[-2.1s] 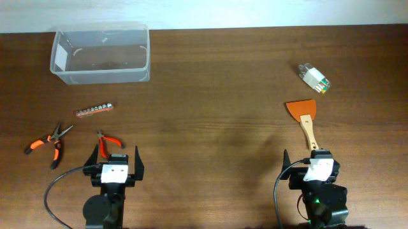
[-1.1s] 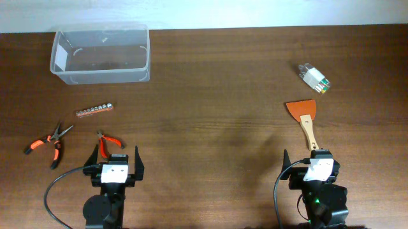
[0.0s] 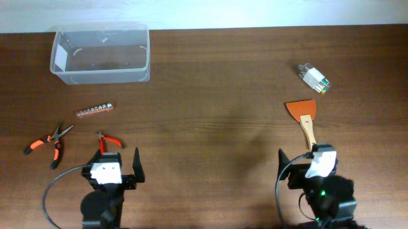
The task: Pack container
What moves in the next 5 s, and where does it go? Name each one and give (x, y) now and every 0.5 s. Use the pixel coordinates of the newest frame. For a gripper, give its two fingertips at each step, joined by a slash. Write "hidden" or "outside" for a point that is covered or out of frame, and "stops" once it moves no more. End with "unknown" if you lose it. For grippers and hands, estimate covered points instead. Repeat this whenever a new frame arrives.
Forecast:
clear plastic bin: (101, 54) (101, 54) (101, 54) (101, 54) (101, 54) (102, 58) (119, 65) (155, 74) (164, 76) stops
robot's left gripper: (100, 150)/(135, 149) (105, 124)/(141, 123) (105, 54)/(128, 55) (116, 43)/(119, 43) (125, 53)/(125, 53) (136, 66)/(136, 66) (165, 75)/(165, 75) (203, 84)/(203, 84) (184, 54)/(184, 54) (83, 46)/(83, 46) (59, 45)/(59, 45)
robot's right gripper: (281, 150)/(313, 148) (280, 141)/(314, 141) (285, 146)/(304, 145) (286, 148)/(303, 147) (286, 148)/(303, 148) (286, 148)/(303, 148) (286, 148)/(303, 148) (286, 148)/(303, 148) (286, 146)/(302, 146) (282, 97)/(282, 97) (223, 83)/(223, 83)

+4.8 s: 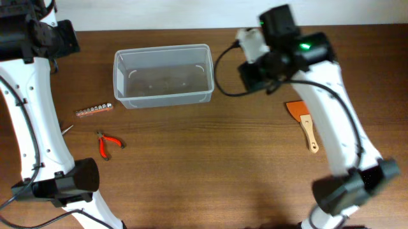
clear plastic bin: (164, 76) (164, 76) (164, 76) (168, 78) (174, 81) (189, 88) (201, 92) stops
robot's left gripper: (62, 44)/(62, 44) (59, 45)/(59, 45) (59, 45)/(59, 45) (59, 46)/(59, 46) (59, 46)/(59, 46) (59, 45)/(59, 45) (58, 44)/(58, 44) (58, 45)/(58, 45) (94, 53)/(94, 53) (111, 67)/(111, 67) (121, 97)/(121, 97)
robot's right gripper: (240, 78)/(240, 78) (209, 71)/(209, 71) (199, 73)/(199, 73) (203, 86)/(203, 86) (216, 95)/(216, 95) (231, 105)/(231, 105) (249, 108)/(249, 108) (248, 102)/(248, 102) (294, 70)/(323, 67) (333, 86)/(377, 88) (331, 76)/(371, 73)

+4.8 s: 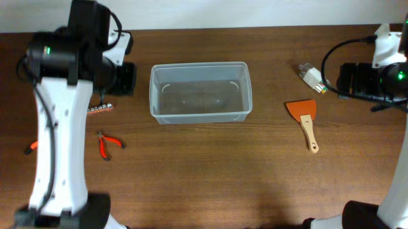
clear pack of small colourful screwdrivers: (314, 78) (314, 78) (314, 78) (314, 78) (314, 78) (314, 78) (314, 78) (314, 79) (315, 78) (307, 71) (253, 55)
robot's left gripper: (126, 86)/(126, 86) (124, 107)/(124, 107) (118, 106)/(119, 106) (118, 108)/(119, 108) (118, 108)/(119, 108) (118, 108)/(119, 108) (118, 108)/(119, 108) (118, 109)/(119, 109) (118, 109)/(119, 109) (118, 109)/(119, 109) (112, 105)/(112, 105)
robot's right gripper: (337, 83)/(381, 85) (333, 60)/(370, 51) (330, 64)/(360, 53) (309, 74)/(332, 61) (306, 84)/(328, 72) (301, 88)/(322, 77) (305, 85)/(318, 78) (308, 84)/(314, 80) (309, 82)/(313, 80) (313, 67)/(317, 66) (245, 54)/(248, 50)

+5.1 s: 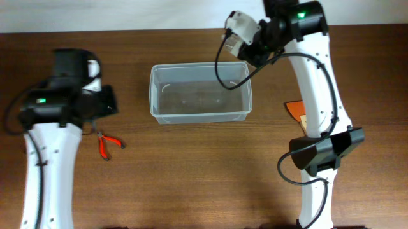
clear pack of small colourful screwdrivers: (245, 53) (232, 76) (224, 89) (218, 97) (217, 100) (218, 100) (220, 99) (221, 99) (221, 99) (222, 106) (222, 108)
robot's left gripper: (104, 104)/(104, 104) (62, 97)/(62, 97) (65, 97)/(65, 97) (65, 98)/(65, 98) stops
robot's right gripper: (240, 56)/(243, 52) (222, 82)/(224, 78) (221, 97)/(222, 93) (216, 104)/(218, 101) (215, 108)/(218, 104) (213, 112)/(220, 100) (214, 89)/(224, 75) (221, 89)/(221, 89) (221, 106)/(222, 106) (217, 119)/(217, 119) (201, 118)/(201, 118)

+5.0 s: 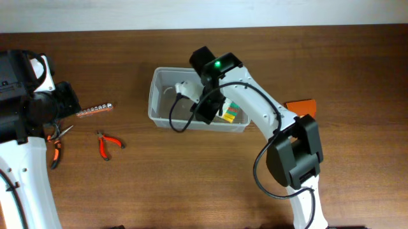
robot's left gripper: (66, 100)/(66, 100) (66, 100)/(66, 100) (66, 100)/(66, 100) (67, 100)/(67, 100) (78, 97)/(78, 97) stops
robot's right gripper: (200, 119)/(200, 119) (194, 128)/(194, 128) (229, 74)/(232, 71) (350, 51)/(393, 58) (331, 123)/(372, 128) (308, 130)/(337, 128) (304, 133)/(331, 130) (301, 138)/(327, 133) (301, 139)/(326, 134) (308, 138)/(322, 135) (310, 137)/(318, 136)

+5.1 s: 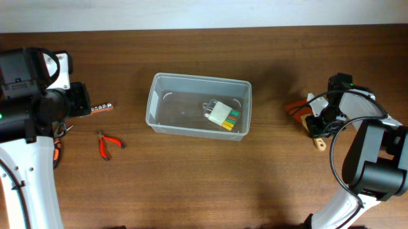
orange scraper with wooden handle: (307, 122) (307, 122) (309, 108) (278, 85) (224, 86) (213, 100) (203, 115) (196, 123) stops
robot's left gripper: (79, 97)/(79, 97) (79, 97)/(79, 97) (78, 97)/(78, 97) (77, 97)/(77, 97) (77, 97)/(77, 97) (78, 100)/(78, 100) (68, 101)/(88, 98) (68, 106)/(106, 102) (95, 151)/(124, 140) (84, 148)/(114, 140) (88, 150)/(116, 143)
robot's right gripper: (311, 137)/(317, 136) (312, 137)/(314, 136) (310, 135)/(312, 135) (293, 84)/(294, 83) (218, 104)/(218, 103) (210, 125)/(210, 122) (212, 128)/(220, 104) (323, 50)/(368, 38) (322, 71)/(358, 70) (320, 73)/(355, 72) (320, 73)/(355, 72)

